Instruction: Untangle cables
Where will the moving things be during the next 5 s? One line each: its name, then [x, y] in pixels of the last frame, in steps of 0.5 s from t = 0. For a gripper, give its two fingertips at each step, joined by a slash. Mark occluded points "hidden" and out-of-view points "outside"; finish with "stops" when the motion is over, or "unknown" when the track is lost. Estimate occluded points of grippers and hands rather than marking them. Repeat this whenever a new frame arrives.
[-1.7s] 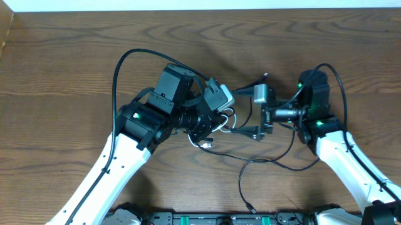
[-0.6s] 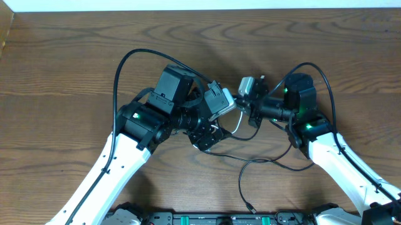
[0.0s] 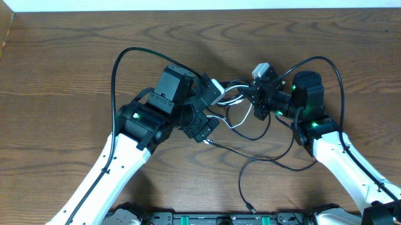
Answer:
white cable: [228, 108] [229, 105] [231, 103] [233, 102] [232, 103] [231, 103] [234, 96] [237, 88] [237, 86] [235, 90] [234, 92]
short black cable: [233, 108] [233, 106] [233, 105] [233, 104] [232, 105] [232, 106] [233, 101] [233, 95] [232, 95] stops
robot's left gripper: [197, 97]/[217, 122] [212, 98]/[232, 123] [215, 95]/[239, 112] [213, 92]/[238, 108] [216, 92]/[240, 108] [217, 91]/[241, 108] [216, 99]/[240, 115] [221, 99]/[246, 109] [223, 96]/[248, 105] [224, 92]/[249, 101] [223, 87]/[248, 97]
robot's right gripper: [239, 88]/[239, 88] [246, 83]/[246, 83] [243, 85]/[243, 85] [247, 86]/[247, 86] [246, 88]/[246, 88] [245, 90]/[245, 90] [246, 86]/[246, 86] [247, 81]/[247, 81] [246, 82]/[246, 82] [245, 83]/[245, 83] [243, 85]/[243, 85]

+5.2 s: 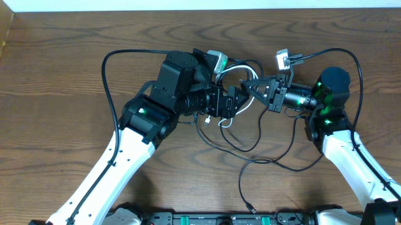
white cable: [234, 92] [232, 95] [229, 97] [225, 97] [228, 102] [235, 111] [232, 104] [225, 90] [212, 88] [199, 90] [197, 90]
short black cable: [231, 98] [229, 100] [229, 101] [225, 100] [226, 103] [229, 108] [226, 104] [221, 97] [205, 97] [200, 99] [199, 99]
robot's left gripper: [223, 86]/[248, 96] [232, 88]/[239, 90] [234, 89]/[235, 89] [219, 88]/[220, 88] [230, 94]/[231, 95] [245, 111]/[246, 111] [227, 119]/[228, 120] [175, 99]/[177, 99] [146, 92]/[152, 94] [134, 94]/[161, 100] [161, 88]/[189, 90]
robot's right gripper: [243, 85]/[243, 85] [240, 87]/[240, 87] [238, 92]/[241, 84] [237, 97]/[243, 84] [239, 93]/[249, 80] [239, 78]/[262, 71] [286, 69]/[316, 77] [292, 79]/[321, 89] [281, 91]/[309, 99] [280, 92]/[307, 99] [275, 93]/[301, 100]

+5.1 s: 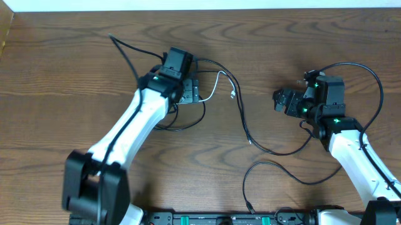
white cable: [197, 90] [197, 90] [197, 91] [207, 92] [205, 96] [198, 94] [200, 93] [213, 103] [226, 100] [243, 83] [256, 67]
long black cable: [260, 131] [260, 131] [260, 131] [262, 131] [265, 134] [266, 134] [267, 135] [271, 138] [273, 137] [275, 134] [280, 130]
short black cable: [199, 99] [199, 99] [199, 99] [203, 101] [210, 106] [212, 108] [213, 109] [220, 115] [226, 114] [231, 107] [239, 100]
robot's left gripper: [164, 91]/[191, 91] [170, 93]/[195, 90] [182, 91]/[183, 91] [212, 90]/[213, 90] [228, 79]/[228, 80] [222, 81]/[223, 82] [225, 72]/[226, 73] [236, 95]/[236, 97] [240, 106]/[241, 109] [220, 80]/[229, 115] [216, 78]/[231, 92]
robot's right gripper: [275, 93]/[301, 100] [274, 94]/[300, 100] [274, 95]/[300, 101] [274, 96]/[300, 102] [269, 97]/[294, 102] [252, 93]/[269, 88] [232, 101]/[245, 83] [206, 101]/[221, 75] [220, 74]/[220, 74] [252, 45]/[252, 45] [257, 29]/[257, 29]

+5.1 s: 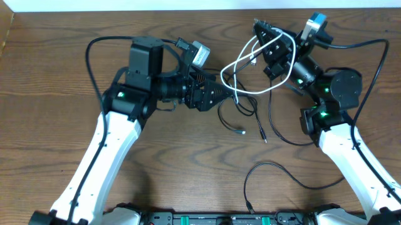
white cable: [258, 64] [261, 61] [261, 60] [280, 55] [306, 52] [337, 76] [368, 100] [395, 124] [397, 143] hidden hidden
long black cable: [281, 129] [281, 128] [277, 127] [272, 128] [268, 129] stops
short black cable: [240, 99] [235, 97] [221, 92] [215, 94] [212, 98] stops
robot's left gripper: [216, 78]/[231, 91] [225, 75]/[239, 89] [176, 71]/[203, 73] [153, 77]/[180, 74] [159, 82]/[185, 79] [162, 85]/[188, 81] stops
robot's right gripper: [257, 27]/[257, 27] [259, 20]/[259, 20] [258, 22]/[258, 22] [269, 16]/[269, 16] [311, 4]/[311, 4] [344, 38]/[344, 38] [389, 83]/[389, 83] outside outside outside outside

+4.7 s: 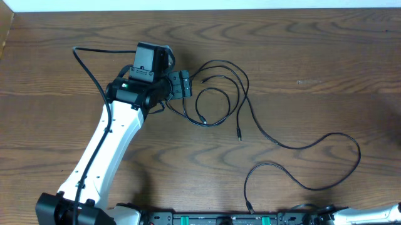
robot's right gripper: outside outside outside outside outside outside outside outside outside [382, 94]/outside [343, 124]/[366, 140]

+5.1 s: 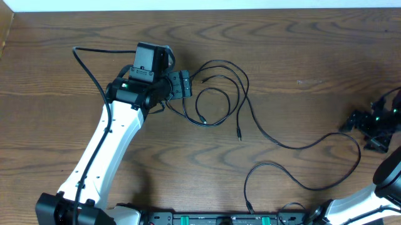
robot's right gripper: [341, 129]/[364, 145] [341, 143]/[364, 161] [345, 145]/[368, 165] [347, 145]/[367, 167] [361, 151]/[376, 179] [362, 149]/[380, 175] [355, 143]/[374, 167] [365, 148]/[377, 175] [377, 164]/[391, 193] [388, 160]/outside outside

